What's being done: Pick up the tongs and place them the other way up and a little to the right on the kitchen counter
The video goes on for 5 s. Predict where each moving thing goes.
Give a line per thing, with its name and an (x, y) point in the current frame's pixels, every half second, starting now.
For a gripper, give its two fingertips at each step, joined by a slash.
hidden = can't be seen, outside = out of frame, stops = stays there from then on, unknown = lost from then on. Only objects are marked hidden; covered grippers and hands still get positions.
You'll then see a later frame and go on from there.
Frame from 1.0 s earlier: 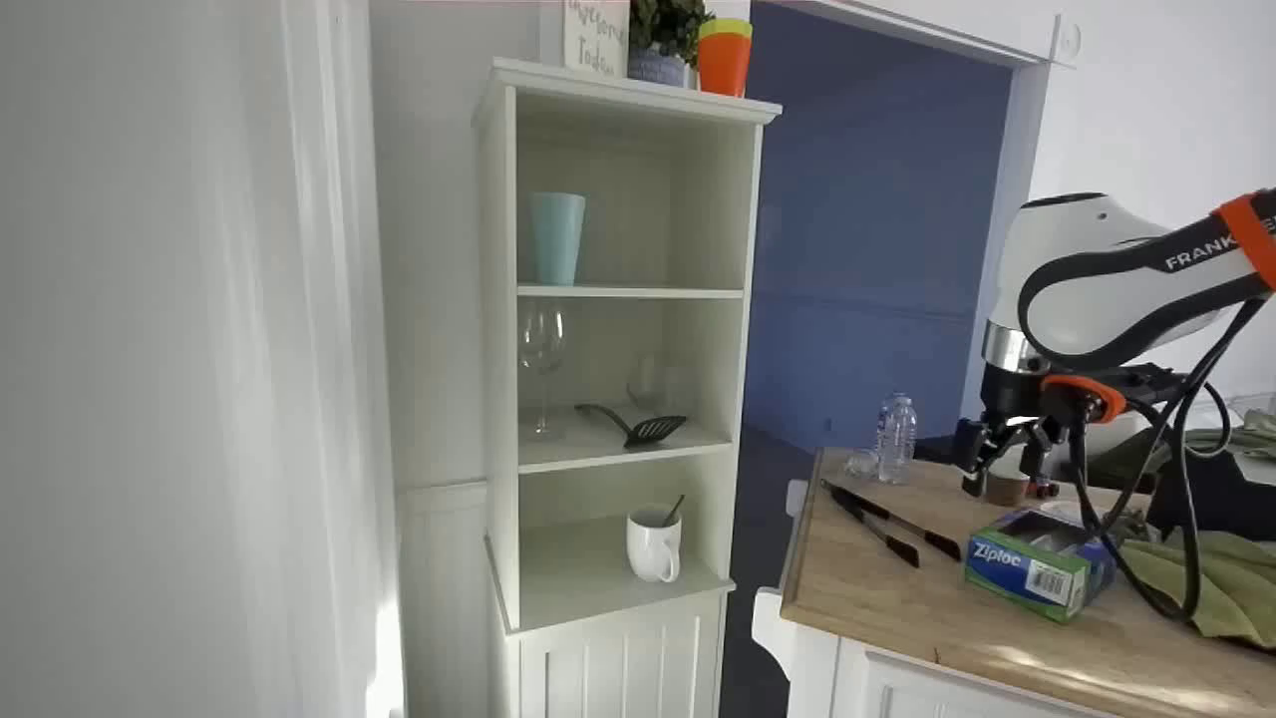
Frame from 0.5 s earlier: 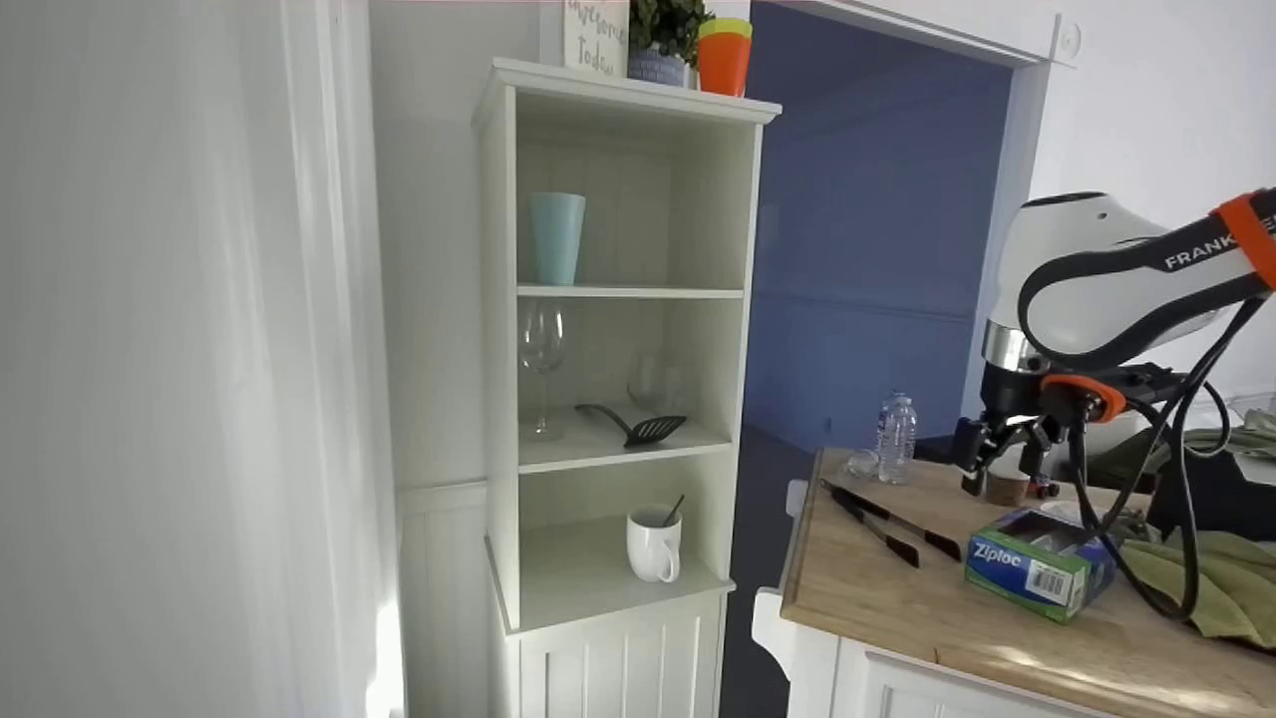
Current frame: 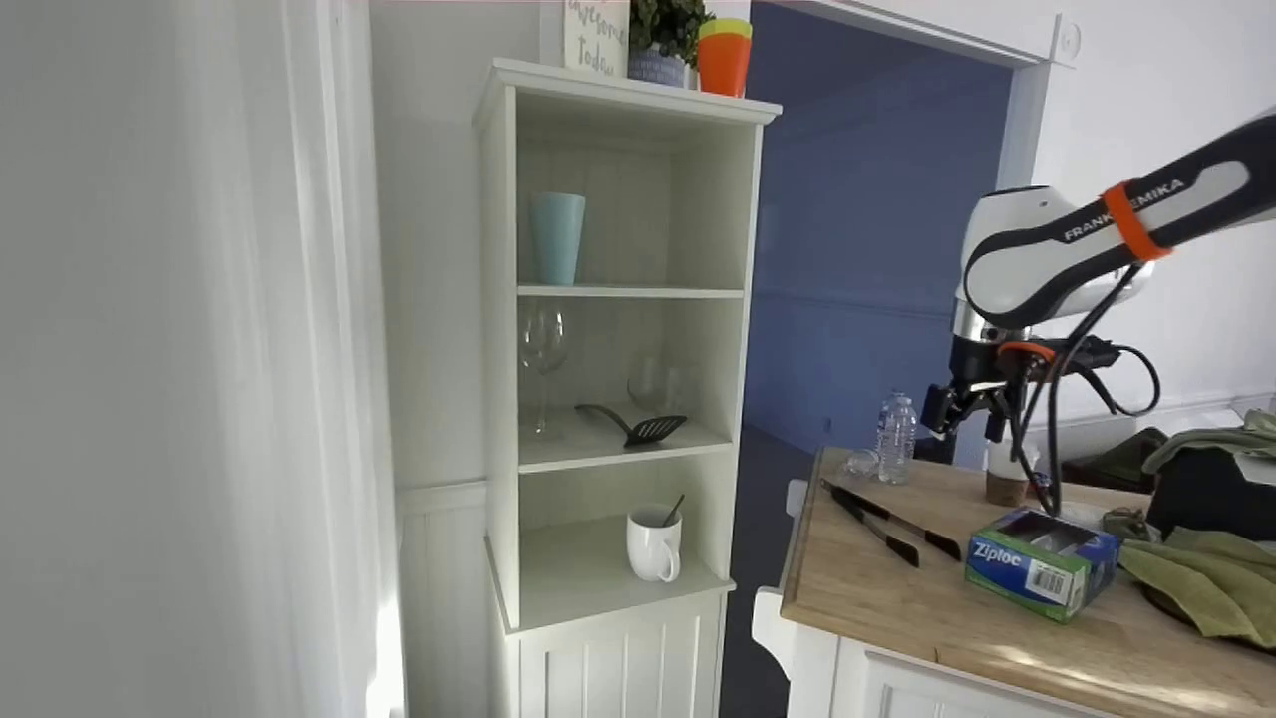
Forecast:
gripper: (991, 441)/(942, 453) (933, 433)/(889, 439) (912, 430)/(870, 434) (905, 434)/(863, 438) (870, 466)/(829, 470) (868, 499)/(827, 500) (875, 501)/(833, 502) (868, 504)/(832, 503) (856, 506)/(841, 505) (857, 500)/(842, 500) (859, 483)/(843, 482)

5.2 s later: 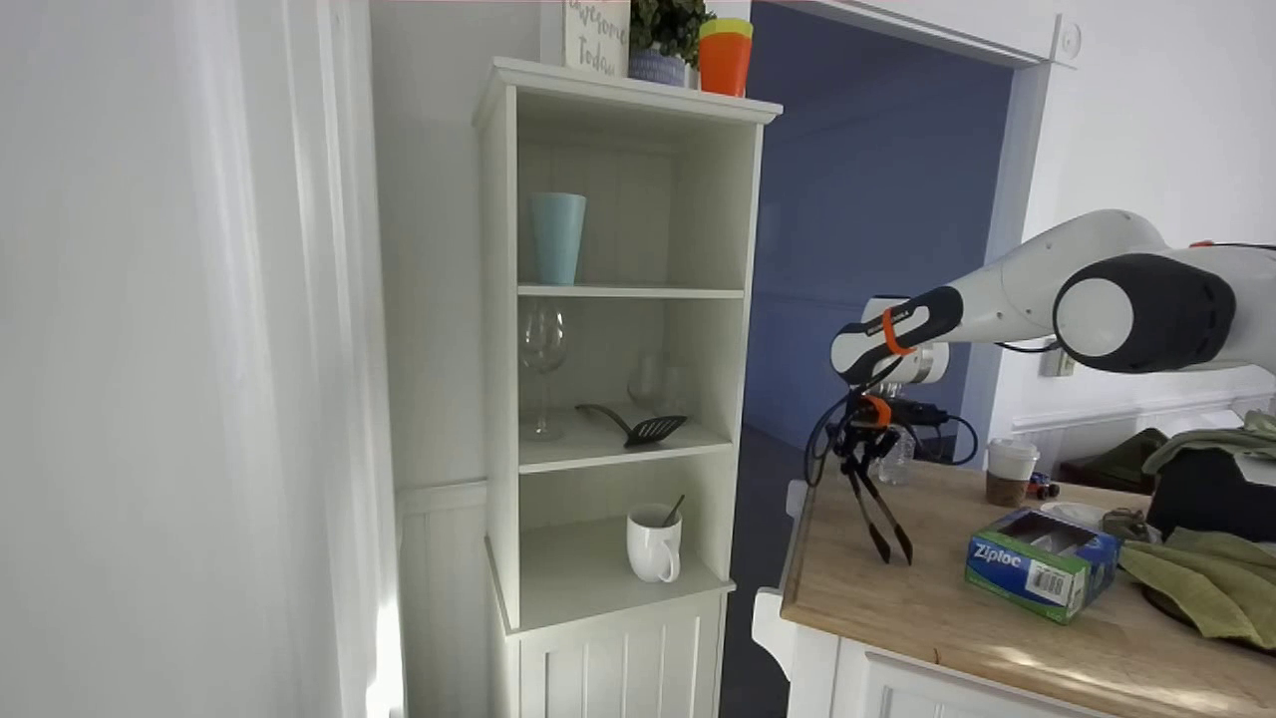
black tongs: (875, 509) (884, 498) (900, 489) (933, 480) (965, 463) (997, 462) (1025, 479) (1014, 495) (1022, 510) (1027, 527) (1027, 527)
gripper: (862, 473)/(845, 472) (875, 458)/(861, 457) (899, 443)/(886, 441) (946, 440)/(932, 436) (987, 430)/(973, 424) (1028, 437)/(1013, 430) (1063, 459)/(1049, 453) (1056, 477)/(1046, 472) (1080, 502)/(1071, 498) (1097, 490)/(1071, 476) (1062, 416)/(1016, 397)

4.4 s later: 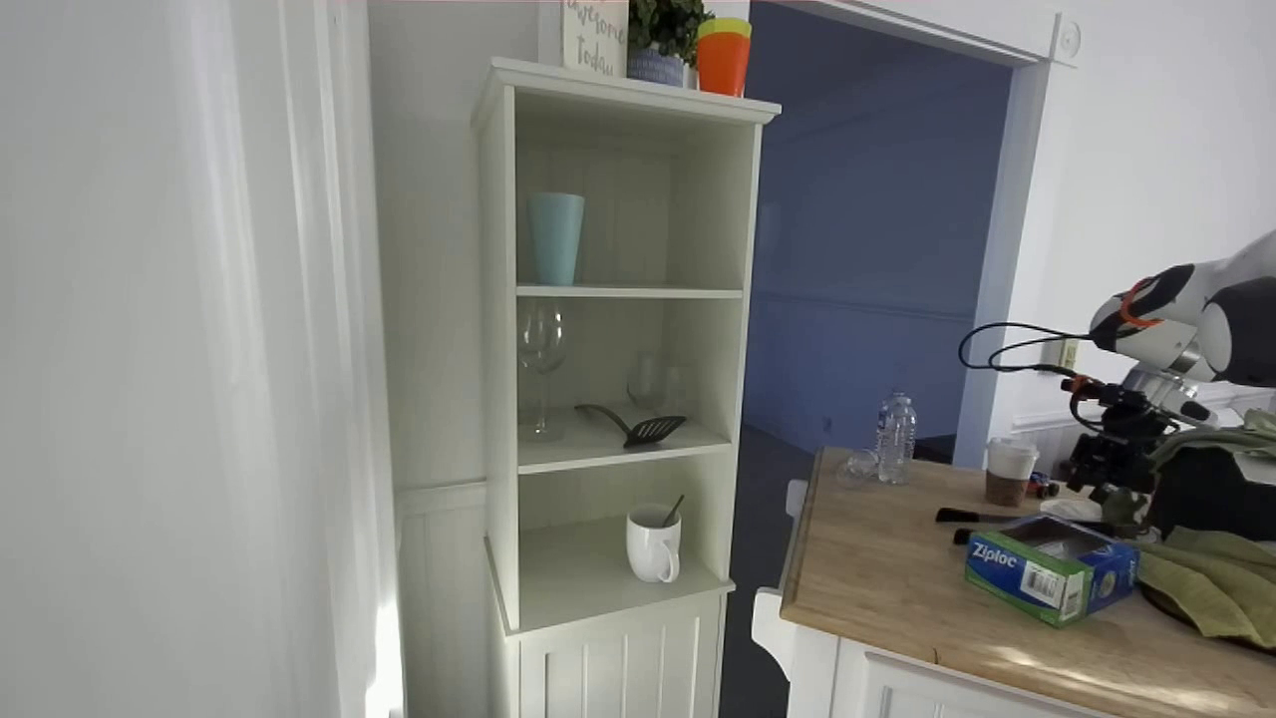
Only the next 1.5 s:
gripper: (1093, 501)/(1072, 490) (1081, 429)/(1037, 409) (983, 390)/(933, 376) (986, 368)/(923, 361)

